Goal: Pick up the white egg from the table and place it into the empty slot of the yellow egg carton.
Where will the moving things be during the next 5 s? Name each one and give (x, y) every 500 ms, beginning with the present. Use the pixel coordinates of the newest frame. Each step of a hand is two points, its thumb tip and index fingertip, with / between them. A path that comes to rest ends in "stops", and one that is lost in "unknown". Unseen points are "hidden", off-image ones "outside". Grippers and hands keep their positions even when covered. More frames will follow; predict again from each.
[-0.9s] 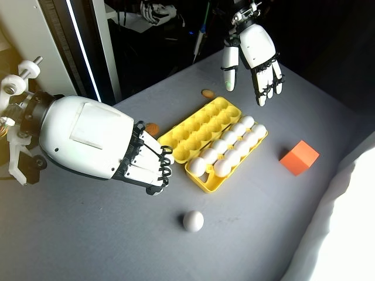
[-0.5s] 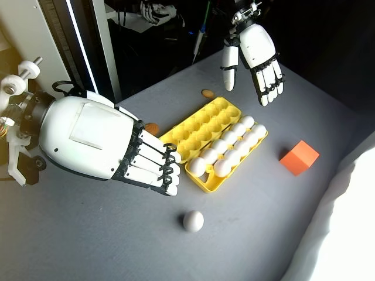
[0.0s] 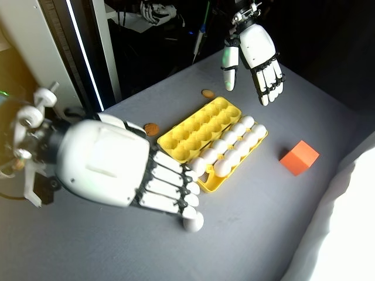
left robot hand: (146, 135)/(195, 176) (163, 168)/(221, 205) (180, 193)/(232, 221) (182, 207)/(224, 227) (185, 209)/(221, 225) (185, 212)/(214, 226) (186, 214)/(208, 224) (186, 215)/(205, 222) (194, 207)/(214, 212) (204, 195)/(226, 200) (207, 181)/(231, 187)
right robot hand: (230, 88)/(265, 104) (235, 89)/(269, 103) (231, 90)/(263, 104) (232, 91)/(263, 106) (233, 92)/(266, 107) (233, 92)/(266, 108) (233, 92)/(266, 108) (233, 92)/(265, 108) (234, 92)/(266, 108) stops

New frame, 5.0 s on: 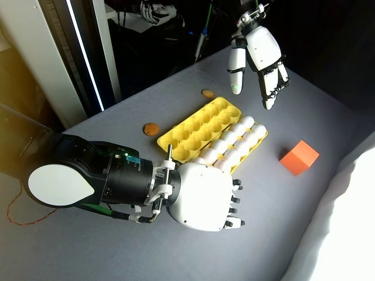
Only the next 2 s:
left robot hand: (207, 181)/(231, 187) (204, 169)/(226, 172) (203, 170)/(223, 172) (202, 169)/(226, 172) (199, 168)/(226, 172)

